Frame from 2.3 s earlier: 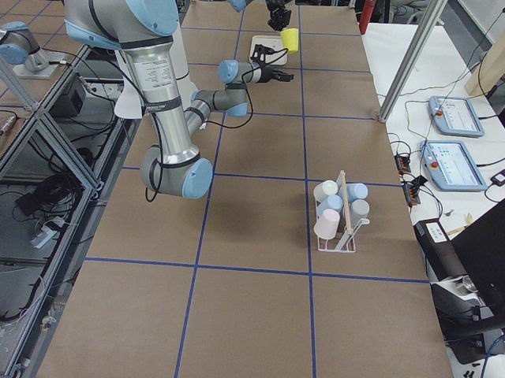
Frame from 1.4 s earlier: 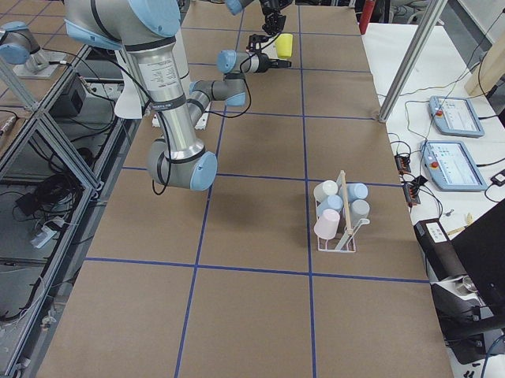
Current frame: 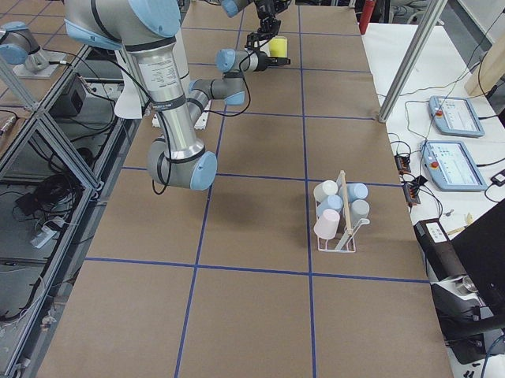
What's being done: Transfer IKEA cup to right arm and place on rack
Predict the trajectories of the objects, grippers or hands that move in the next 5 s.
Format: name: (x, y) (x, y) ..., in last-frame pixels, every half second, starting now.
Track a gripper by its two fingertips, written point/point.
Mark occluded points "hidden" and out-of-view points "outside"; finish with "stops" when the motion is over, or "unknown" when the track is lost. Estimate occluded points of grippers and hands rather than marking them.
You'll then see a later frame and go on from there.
yellow cup: (279, 49) (278, 49) (277, 49) (276, 50) (276, 50) (278, 51) (291, 57) (304, 62) (327, 86) (351, 113) (366, 150)
robot's left gripper: (273, 48)/(274, 48) (273, 48)/(274, 48) (273, 48)/(273, 48) (272, 48)/(272, 48) (272, 48)/(272, 48) (271, 47)/(276, 44) (269, 41)/(277, 36) (272, 37)/(276, 35) (280, 30)/(278, 32) (287, 21)/(283, 27) (287, 21)/(283, 26)
robot's right gripper: (275, 62)/(290, 62) (273, 62)/(288, 61) (272, 61)/(286, 60) (272, 60)/(284, 59) (273, 60)/(284, 59) (273, 59)/(284, 58) (276, 58)/(287, 57) (298, 69)/(308, 66) (325, 93)/(338, 86) (348, 122)/(363, 110) (373, 172)/(389, 159)

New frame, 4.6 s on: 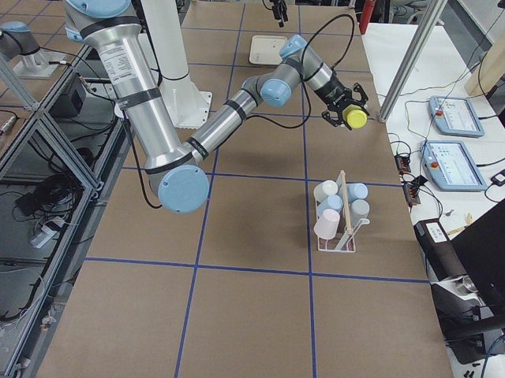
yellow cup: (355, 117) (369, 156) (382, 196) (383, 212) (380, 219) (378, 221) (376, 222) (375, 223) (373, 224) stops
robot's right gripper: (352, 129)/(367, 116) (376, 180)/(392, 166) (387, 213)/(401, 200) (382, 223)/(395, 210) (380, 228)/(392, 215) (379, 233)/(392, 220) (378, 232)/(390, 218) (377, 231)/(389, 218) (375, 230)/(387, 217) stops

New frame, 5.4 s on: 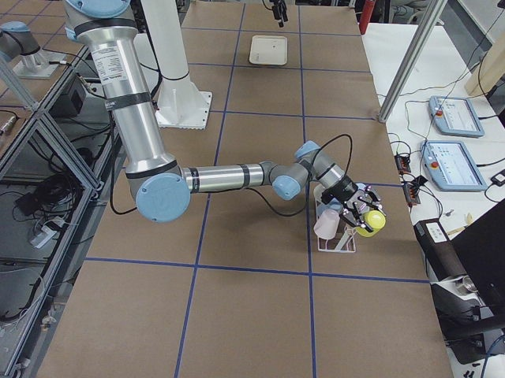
robot's left gripper: (287, 21)/(283, 26) (287, 21)/(283, 26) (287, 21)/(283, 26) (287, 21)/(283, 26) (287, 21)/(283, 26) (287, 20)/(282, 26) (287, 20)/(282, 25) (287, 20)/(283, 25) (287, 20)/(283, 25) (286, 20)/(282, 25) (291, 6)/(286, 13)
robot's right gripper: (373, 231)/(384, 218) (372, 231)/(383, 218) (370, 231)/(384, 215) (368, 229)/(384, 211) (373, 220)/(389, 200) (374, 217)/(397, 197) (344, 206)/(373, 201) (328, 168)/(349, 183) (308, 192)/(318, 215) (287, 224)/(289, 249) (278, 239)/(281, 265)

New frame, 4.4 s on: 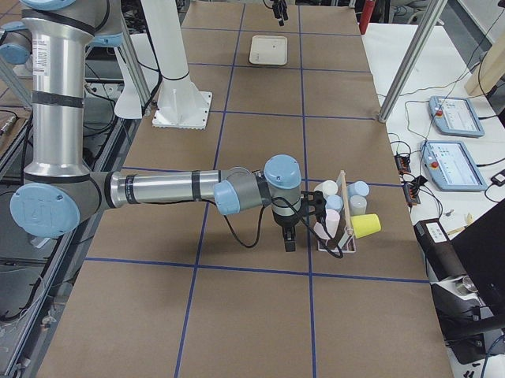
robot's left gripper: (287, 20)/(283, 25) (290, 9)/(284, 16) outside outside outside outside stops
robot's right gripper: (289, 221)/(292, 247) (279, 238)/(282, 264) (272, 242)/(275, 268) (269, 241)/(271, 268) (267, 243)/(269, 270) (267, 241)/(269, 268) stops

